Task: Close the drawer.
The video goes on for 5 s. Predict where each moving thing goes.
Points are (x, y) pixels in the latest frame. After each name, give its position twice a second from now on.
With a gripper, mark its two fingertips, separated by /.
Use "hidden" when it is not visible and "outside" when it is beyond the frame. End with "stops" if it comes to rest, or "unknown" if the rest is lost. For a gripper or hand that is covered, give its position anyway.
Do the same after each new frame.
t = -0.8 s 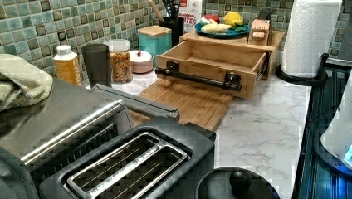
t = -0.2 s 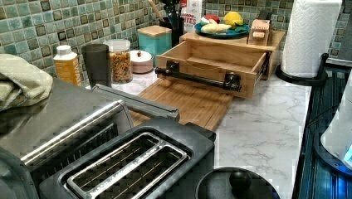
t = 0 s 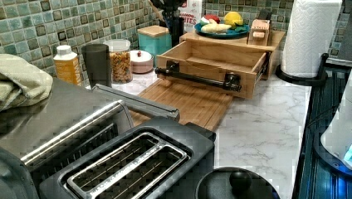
wooden drawer with black handle: (212, 68) (212, 68) (212, 68) (212, 68) (212, 68) (215, 65) (221, 59) (225, 55) stops
black robot gripper: (172, 30)/(176, 29) (171, 54)/(175, 53) (169, 76)/(173, 76) (183, 94)/(187, 93) (176, 92)/(180, 91) (182, 81)/(186, 80) (192, 71)/(196, 71) (200, 64)/(204, 64) (204, 61)/(208, 60) stops

